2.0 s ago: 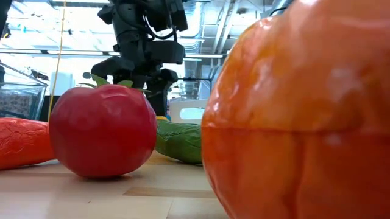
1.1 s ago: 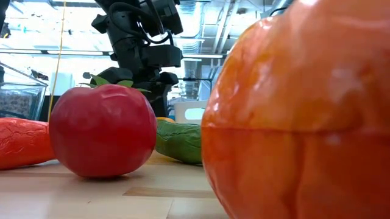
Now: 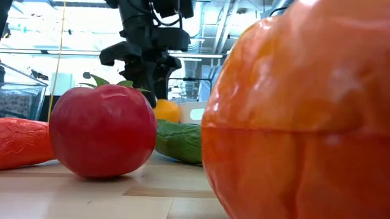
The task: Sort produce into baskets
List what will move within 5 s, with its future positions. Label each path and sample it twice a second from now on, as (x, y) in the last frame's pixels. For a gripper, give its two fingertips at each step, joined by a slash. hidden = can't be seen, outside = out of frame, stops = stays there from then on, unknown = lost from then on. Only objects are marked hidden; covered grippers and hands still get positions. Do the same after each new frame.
small orange fruit: (165, 113) (156, 99) hidden hidden hidden hidden hidden hidden hidden hidden hidden
robot's left gripper: (163, 106)/(153, 108) (157, 90)/(149, 93) (148, 98)/(145, 100) (149, 96)/(146, 100) (154, 94)/(148, 99) (172, 85)/(165, 92) (192, 75)/(182, 68) (188, 81)/(168, 70) (176, 107)/(152, 98) (172, 128)/(148, 126) (170, 151)/(152, 152)

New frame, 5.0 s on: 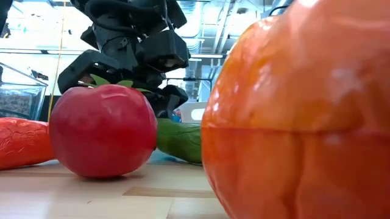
dark green cucumber: (182, 141) (184, 122) (160, 75) (117, 41) (99, 2) hidden hidden hidden hidden hidden hidden
robot's left gripper: (170, 151)/(152, 152) (166, 126)/(154, 126) (130, 71)/(119, 67) (86, 36)/(76, 29) outside outside outside outside outside (42, 56)/(31, 52) (97, 64)/(91, 62)
robot's right gripper: (285, 103)/(284, 100) (285, 103)/(283, 100) (285, 103)/(283, 100) (285, 103)/(283, 100) (285, 103)/(283, 100) (285, 103)/(284, 100) (285, 103)/(284, 100) (285, 103)/(284, 100) (284, 94)/(286, 92) (285, 87)/(291, 92) (287, 99)/(292, 102)

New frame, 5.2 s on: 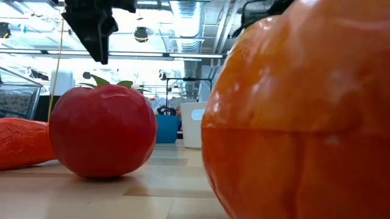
white plastic basket: (211, 125) (211, 125) (211, 125) (211, 125) (212, 102) (208, 116) (206, 125) stops
robot's left gripper: (105, 65)/(100, 63) (108, 64)/(103, 62) (110, 64)/(104, 62) (110, 64)/(105, 62) (110, 64)/(105, 61) (112, 63)/(107, 61) (116, 62)/(112, 59) (131, 57)/(128, 51) (142, 47)/(140, 36) (131, 41)/(130, 26) (118, 71)/(120, 58)
robot's right gripper: (288, 112)/(293, 112) (280, 128)/(286, 126) (286, 142)/(291, 139) (284, 148)/(288, 146) (292, 151)/(294, 150) (290, 143)/(291, 142) (290, 121)/(291, 121) (295, 78)/(294, 79) outside/(377, 42) outside outside

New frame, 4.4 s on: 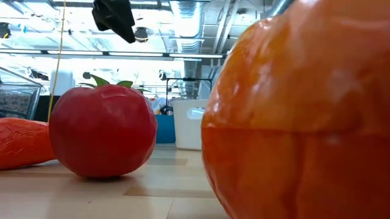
orange carrot: (29, 142) (29, 142) (30, 142) (33, 138) (94, 94) (219, 30) (283, 6) hidden hidden hidden hidden
robot's left gripper: (133, 41)/(132, 27) (122, 55)/(123, 40) (107, 126)/(112, 125) (108, 150)/(112, 153) (148, 109)/(149, 108) (261, 1)/outside outside (351, 17)/outside (271, 8)/outside (198, 4)/outside (165, 11)/(168, 8)
robot's right gripper: outside outside outside outside outside/(369, 57) (321, 37)/(310, 40) (285, 45)/(283, 45) (269, 49)/(270, 50) (249, 67)/(255, 68) (233, 91)/(244, 94) (223, 114)/(237, 119)

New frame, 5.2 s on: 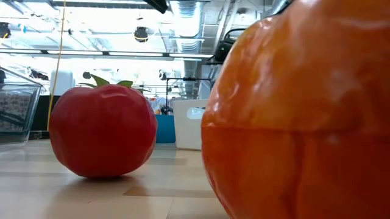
robot's left gripper: (164, 13)/(166, 10) (166, 14)/(166, 11) (167, 14)/(166, 11) (162, 7)/(162, 3) outside outside outside outside outside outside (133, 13)/(133, 8)
robot's right gripper: (222, 118)/(236, 123) (223, 128)/(238, 133) (223, 134)/(237, 138) (226, 135)/(234, 137) (225, 117)/(231, 119) (224, 105)/(227, 107) (222, 105)/(228, 108) (217, 105)/(231, 111) (214, 133)/(229, 138) (214, 130)/(224, 134) (202, 84)/(209, 90)

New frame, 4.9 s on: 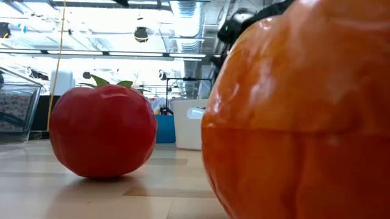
light green pear: hidden (152, 38) (106, 30) (33, 30) (2, 77) (1, 124) (2, 130) stops
robot's left gripper: (129, 7)/(129, 2) (140, 26)/(140, 21) (138, 26)/(140, 22) (142, 19)/(145, 15) (142, 20)/(145, 15) (142, 20)/(145, 15) (141, 21)/(144, 17) (141, 22)/(144, 16) (141, 17)/(144, 7) (131, 6)/outside outside
robot's right gripper: (208, 95)/(216, 101) (171, 41)/(177, 53) outside/(110, 16) outside/(37, 15) outside/(8, 23) outside/(15, 40) outside/(24, 36) (32, 11)/(39, 43) (44, 12)/(44, 42) (77, 3)/(83, 30) (175, 0)/(179, 15)

